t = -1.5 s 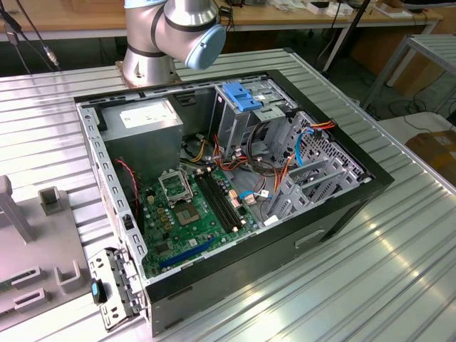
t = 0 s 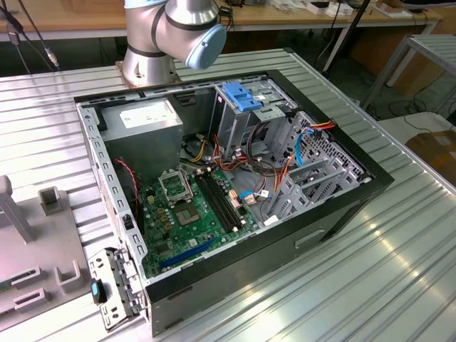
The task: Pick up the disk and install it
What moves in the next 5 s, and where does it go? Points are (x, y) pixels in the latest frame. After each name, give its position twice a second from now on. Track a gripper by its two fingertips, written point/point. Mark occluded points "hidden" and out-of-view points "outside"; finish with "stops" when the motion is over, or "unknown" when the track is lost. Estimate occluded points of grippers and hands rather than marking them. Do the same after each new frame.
hard disk in blue caddy: hidden hidden hidden hidden hidden hidden hidden hidden (3, 92) (5, 85) (7, 81)

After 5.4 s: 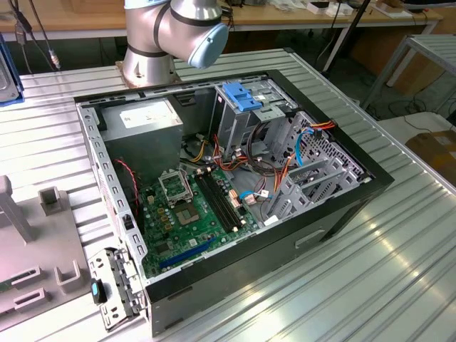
hard disk in blue caddy: (9, 77) (11, 72) (12, 68) (14, 64) (17, 60) (20, 58) (23, 56) (26, 54) (30, 53) (33, 52) (36, 52)

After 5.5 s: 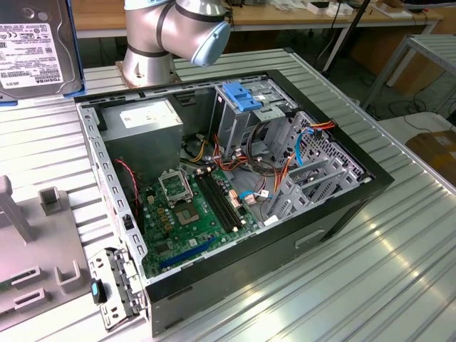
hard disk in blue caddy: (38, 51) (41, 51) (45, 50) (49, 49) (54, 48) (59, 47) (64, 46) (68, 46) (72, 46) (76, 46) (79, 45)
gripper: outside outside outside outside/(3, 7) outside/(10, 7) outside/(15, 7) outside/(35, 7) outside/(41, 7) outside/(44, 7) outside/(48, 7) outside/(51, 7)

